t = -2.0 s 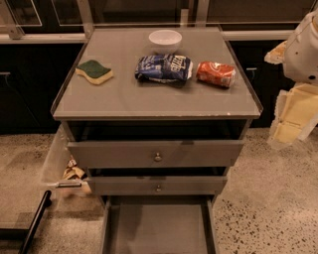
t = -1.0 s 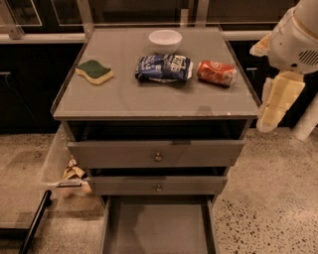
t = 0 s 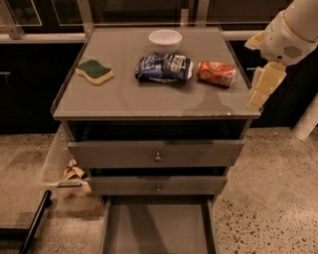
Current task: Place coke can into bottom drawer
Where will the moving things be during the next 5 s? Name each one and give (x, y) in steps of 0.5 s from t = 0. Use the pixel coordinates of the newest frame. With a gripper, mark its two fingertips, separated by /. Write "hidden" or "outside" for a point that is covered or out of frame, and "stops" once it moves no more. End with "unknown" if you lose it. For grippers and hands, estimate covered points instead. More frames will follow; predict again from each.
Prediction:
red coke can: (216, 73) (216, 73) (216, 73) (216, 73) (216, 73) (216, 73) (217, 73) (217, 73) (217, 73) (220, 73) (227, 74)
robot gripper: (251, 108)/(245, 45) (236, 103)/(241, 47) (227, 100)/(236, 49) (221, 97)/(232, 51) (215, 95)/(227, 52) (212, 91)/(221, 55) (210, 85)/(217, 61) (210, 82)/(217, 62) (211, 80)/(218, 62) (215, 81)/(222, 61) (223, 83)/(228, 60)

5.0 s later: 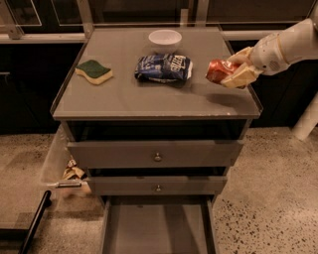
red coke can: (227, 74) (238, 85) (248, 109) (241, 132) (230, 150) (217, 164) (205, 181) (203, 186) (198, 193) (196, 208) (196, 214)
robot gripper: (223, 83)/(228, 60) (233, 97)/(238, 70) (243, 123)/(247, 93) (237, 146)/(240, 118) (226, 163)/(229, 136) (213, 177)/(217, 152) (201, 193)/(206, 170) (198, 197)/(203, 175) (195, 204)/(200, 182) (194, 218)/(198, 199) (193, 224)/(198, 206)

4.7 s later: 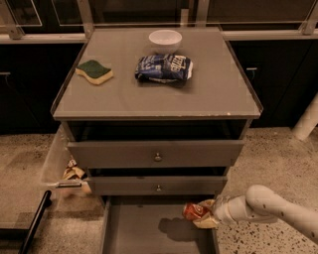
red coke can: (196, 212) (196, 215) (192, 218) (186, 220) (182, 221) (178, 224) (176, 224) (176, 225) (175, 227) (176, 231) (177, 232)
robot gripper: (194, 222)/(198, 204) (193, 225)/(198, 206) (188, 227)/(194, 210) (182, 229)/(189, 212) (178, 230)/(184, 214) (174, 233)/(180, 217) (173, 234)/(179, 217) (173, 234)/(178, 217) (171, 237)/(177, 218) (177, 248)/(185, 210) (183, 252)/(190, 206)

